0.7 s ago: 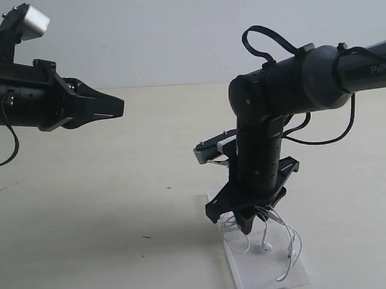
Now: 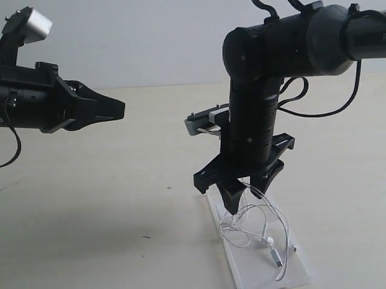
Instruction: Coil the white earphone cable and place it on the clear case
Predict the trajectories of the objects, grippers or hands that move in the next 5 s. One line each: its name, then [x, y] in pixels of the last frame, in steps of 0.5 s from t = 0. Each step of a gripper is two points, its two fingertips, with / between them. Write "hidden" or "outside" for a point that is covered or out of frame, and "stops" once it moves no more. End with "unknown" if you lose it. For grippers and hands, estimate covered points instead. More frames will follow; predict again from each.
white earphone cable: [258, 229] [264, 226] [267, 224] stops
robot's left gripper: [127, 110]/[127, 110] [127, 110]/[127, 110] [122, 107]/[122, 107] [122, 107]/[122, 107] [122, 107]/[122, 107] [122, 107]/[122, 107] [122, 107]/[122, 107] [122, 107]/[122, 107] [122, 107]/[122, 107] [122, 107]/[123, 107] [92, 58]/[92, 58]
robot's right gripper: [230, 212]/[257, 197] [238, 190]/[267, 175] [293, 95]/[294, 95] [351, 32]/[351, 32] outside outside outside outside stops

